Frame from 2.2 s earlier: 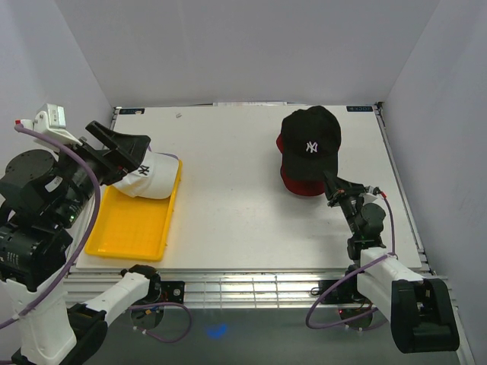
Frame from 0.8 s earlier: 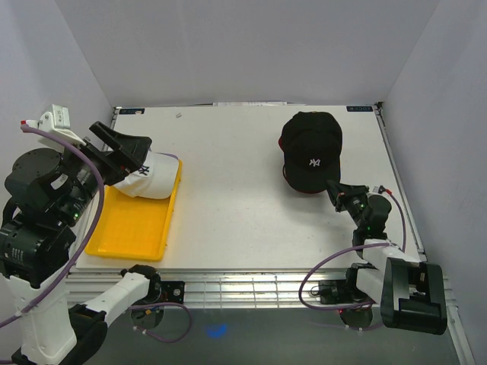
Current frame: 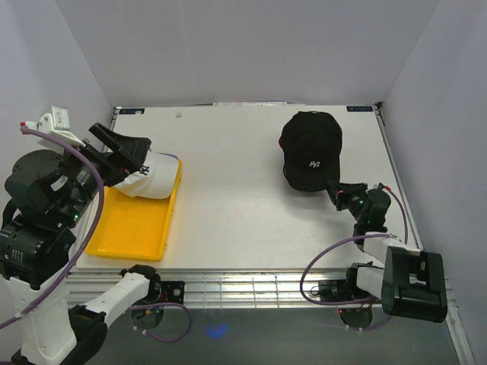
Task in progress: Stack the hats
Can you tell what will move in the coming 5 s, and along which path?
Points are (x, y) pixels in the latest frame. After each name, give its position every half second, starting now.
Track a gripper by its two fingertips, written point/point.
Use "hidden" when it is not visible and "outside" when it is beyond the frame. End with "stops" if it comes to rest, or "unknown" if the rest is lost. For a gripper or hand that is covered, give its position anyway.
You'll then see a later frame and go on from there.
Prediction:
robot's left gripper: (125, 151)/(148, 138) (125, 151)/(148, 139) (126, 152)/(149, 140) (145, 168)/(167, 153) (144, 161)/(164, 147) (131, 161)/(153, 147) stops
robot's right gripper: (326, 183)/(326, 183) (327, 184)/(326, 190) (326, 197)/(326, 206) (298, 194)/(303, 200) (205, 161)/(212, 163) (169, 177)/(176, 179) (168, 177)/(174, 179) (169, 178)/(176, 181) (170, 180)/(177, 183) stops

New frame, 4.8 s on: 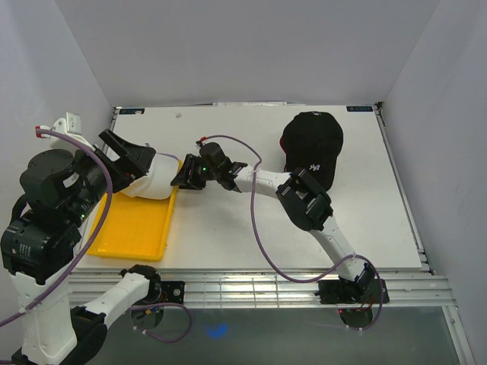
white NY cap: (143, 172) (143, 172) (143, 172) (143, 172) (143, 172) (143, 172) (144, 172) (140, 169) (136, 165) (134, 163) (137, 161)
robot's left gripper: (130, 161)/(153, 148) (131, 164)/(154, 150) (113, 176)/(136, 155) (89, 177)/(102, 158) (101, 173)/(112, 155) (111, 174)/(120, 159) (116, 167)/(117, 165) (113, 159)/(113, 159) (112, 146)/(113, 145) (114, 140)/(115, 139) (121, 141)/(121, 140)
robot's right gripper: (171, 184)/(179, 187) (173, 185)/(180, 188) (177, 180)/(183, 182) (204, 180)/(210, 182) (218, 179)/(224, 179) (224, 184)/(231, 184) (225, 184)/(231, 184) (227, 183)/(233, 183) (229, 185)/(235, 185) (228, 183)/(235, 183) (222, 184)/(228, 184)

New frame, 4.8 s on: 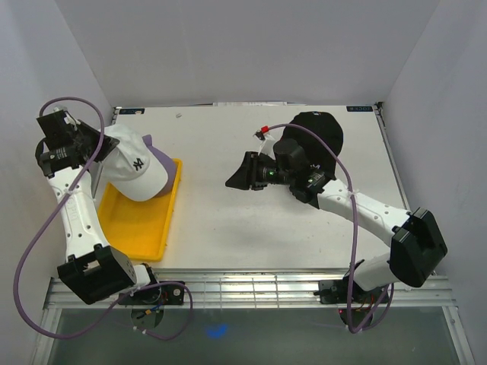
white NY cap: (135, 163) (140, 156) (150, 145) (170, 134) (185, 134) (197, 134) (204, 134) (214, 138) (227, 141) (239, 147) (260, 116)
purple LA cap: (142, 167) (140, 175) (139, 180) stops
robot's left gripper: (117, 142)/(118, 141) (124, 137)/(125, 136) (132, 126)/(133, 125) (152, 113)/(152, 112) (172, 111)/(172, 110) (191, 112)/(191, 111) (195, 112)/(196, 111) (210, 117)/(211, 117) (211, 122)/(211, 122) (211, 124)/(212, 123) (203, 115)/(215, 98)
robot's right gripper: (226, 183)/(232, 183) (216, 184)/(222, 184) (208, 180)/(215, 179) (212, 177)/(222, 179) (214, 162)/(223, 166) (214, 161)/(223, 168) (217, 166)/(225, 174) (217, 163)/(222, 171) (227, 162)/(228, 165) (237, 165)/(237, 165) (250, 135)/(250, 135)

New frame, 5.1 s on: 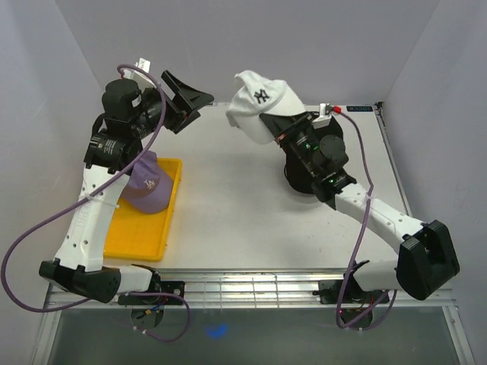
white NY cap: (266, 106) (307, 102) (327, 109) (335, 97) (323, 123) (319, 131) (317, 135) (316, 139) stops
robot's left gripper: (199, 113)/(212, 97) (192, 129)/(205, 117) (195, 141)/(208, 130) (200, 146)/(212, 135) (201, 146)/(213, 136) (202, 149)/(215, 138) (203, 150)/(216, 140) stops
robot's right gripper: (261, 115)/(261, 115) (303, 111)/(303, 112) (323, 117)/(323, 118) (331, 104)/(331, 104) (322, 135)/(322, 135) (317, 152)/(317, 153) (317, 154)/(316, 157) (320, 159)/(319, 162) (320, 167)/(319, 169) stops

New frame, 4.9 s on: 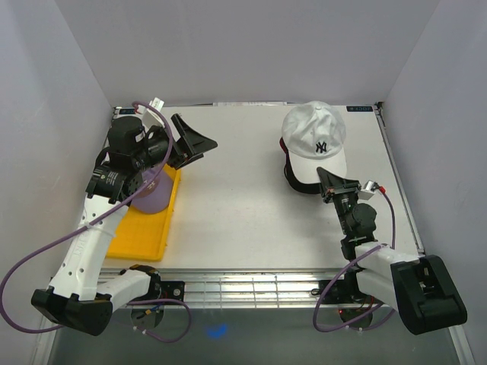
robot's left gripper: (203, 154)/(216, 143) (203, 155)/(216, 145) (202, 156)/(216, 145) (203, 158)/(216, 148) (202, 158)/(216, 148) (202, 158)/(216, 148) (202, 158)/(216, 148) (202, 158)/(216, 148) (167, 164)/(186, 148) (118, 167)/(133, 149) (116, 166)/(130, 151)
robot's right gripper: (319, 167)/(319, 168) (317, 168)/(317, 168) (316, 171)/(316, 171) (315, 173)/(315, 173) (314, 175)/(314, 176) (313, 179)/(313, 179) (313, 181)/(312, 188) (311, 192)/(312, 209) (289, 202)/(297, 216) (266, 215)/(278, 221) (266, 219)/(278, 223)

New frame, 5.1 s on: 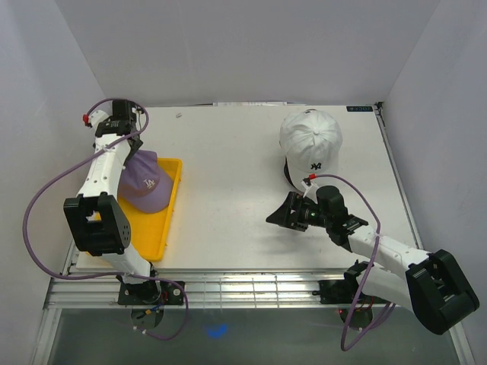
purple LA cap: (140, 180) (141, 173) (152, 155) (183, 143) (207, 140) (222, 142) (231, 145) (238, 143) (261, 128) (295, 101) (323, 80)
robot's left gripper: (118, 164)/(129, 152) (126, 156)/(126, 156) (121, 131)/(122, 130) (158, 119)/(159, 118) (194, 116)/(195, 115) (209, 117)/(210, 116) (221, 122)/(223, 121) (223, 120)/(224, 119) (212, 87)/(236, 74) (202, 98)/(226, 88) (212, 105)/(234, 97)
robot's right gripper: (266, 219)/(278, 223) (264, 219)/(275, 223) (257, 211)/(268, 213) (241, 185)/(250, 186) (231, 174)/(240, 172) (229, 180)/(239, 179) (230, 176)/(238, 176) (240, 178)/(240, 178) (261, 146)/(261, 146) (306, 101)/(306, 101) (327, 103)/(327, 103)

